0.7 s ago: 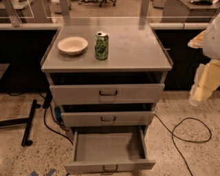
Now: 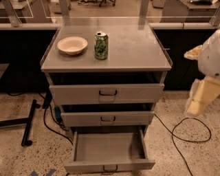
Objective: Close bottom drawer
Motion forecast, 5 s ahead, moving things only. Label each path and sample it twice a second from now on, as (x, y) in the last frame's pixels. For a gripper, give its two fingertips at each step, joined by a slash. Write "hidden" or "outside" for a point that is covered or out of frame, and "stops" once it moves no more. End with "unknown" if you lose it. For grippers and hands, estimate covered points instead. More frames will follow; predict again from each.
robot gripper: (185, 55)/(189, 114) (173, 87)/(175, 137) (161, 119)/(161, 161) (152, 140)/(150, 175) (150, 141)/(147, 175) (147, 142)/(146, 175) (145, 151)/(144, 175) (143, 164)/(142, 175) (141, 175)/(141, 175) (134, 175)/(135, 175) (132, 171)/(133, 172)

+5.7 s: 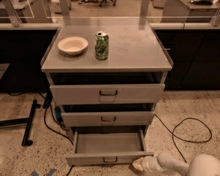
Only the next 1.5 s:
gray drawer with black handle: (109, 145) (109, 142) (109, 139) (108, 133)
robot gripper: (133, 163)/(133, 165) (132, 156)/(132, 158) (131, 150)/(128, 155) (135, 139)/(124, 156)

